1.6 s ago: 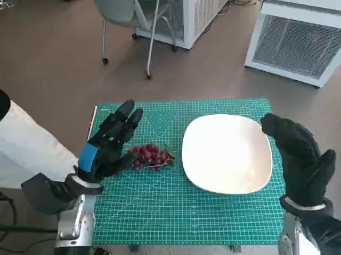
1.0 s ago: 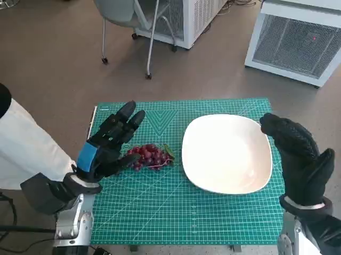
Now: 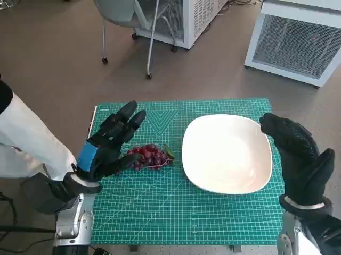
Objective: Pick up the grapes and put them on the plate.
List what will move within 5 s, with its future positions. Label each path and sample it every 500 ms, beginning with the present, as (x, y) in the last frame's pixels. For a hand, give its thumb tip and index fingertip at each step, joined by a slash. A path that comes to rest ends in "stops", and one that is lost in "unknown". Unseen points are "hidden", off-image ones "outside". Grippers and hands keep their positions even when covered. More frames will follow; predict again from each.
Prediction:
left robot hand: (140, 156)/(144, 112) (143, 161)/(146, 112) (146, 169)/(149, 117) (148, 179)/(157, 132) (151, 176)/(161, 135) (153, 172)/(160, 136) (152, 169)/(157, 138) (151, 166)/(155, 140) (150, 165)/(154, 141) (150, 165)/(154, 141) (150, 162)/(154, 140)

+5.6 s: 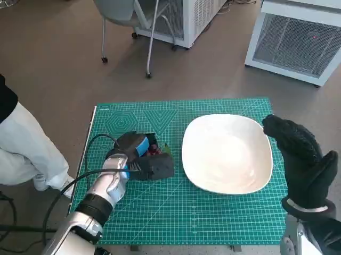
bunch of red grapes: (149, 156) (149, 156) (148, 153) (147, 145) (147, 137) (147, 131) (158, 134) (193, 131) (223, 130) (229, 131) (230, 135)
left robot hand: (151, 163)/(156, 142) (151, 163)/(156, 142) (151, 160)/(156, 139) (150, 154)/(156, 129) (150, 148)/(156, 119) (149, 145)/(155, 112) (160, 146)/(165, 115) (197, 145)/(202, 110) (229, 145)/(234, 109) (235, 143)/(240, 110) (238, 144)/(242, 114)
right robot hand: (334, 152)/(266, 119) (334, 152)/(266, 119) (334, 152)/(267, 119) (333, 151)/(266, 117) (332, 150)/(266, 117) (332, 150)/(266, 117) (335, 150)/(267, 116) (336, 151)/(268, 117) (339, 156)/(272, 119) (340, 157)/(273, 119) (340, 158)/(274, 120)

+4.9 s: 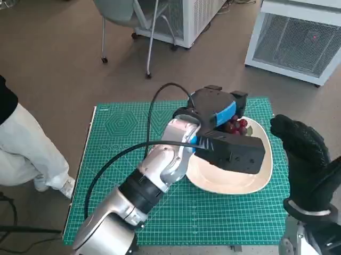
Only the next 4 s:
bunch of red grapes: (231, 132) (225, 146) (217, 162) stops
left robot hand: (238, 142)/(241, 112) (238, 148)/(246, 124) (226, 144)/(244, 115) (207, 129)/(210, 91) (157, 122)/(159, 96) (137, 125)/(143, 95) (132, 135)/(142, 102) (135, 143)/(148, 107) (136, 146)/(150, 110)
right robot hand: (340, 158)/(274, 120) (340, 159)/(273, 120) (339, 159)/(272, 120) (335, 158)/(269, 122) (327, 155)/(264, 120) (323, 149)/(261, 116) (318, 145)/(257, 115) (314, 146)/(255, 117) (314, 148)/(255, 118)

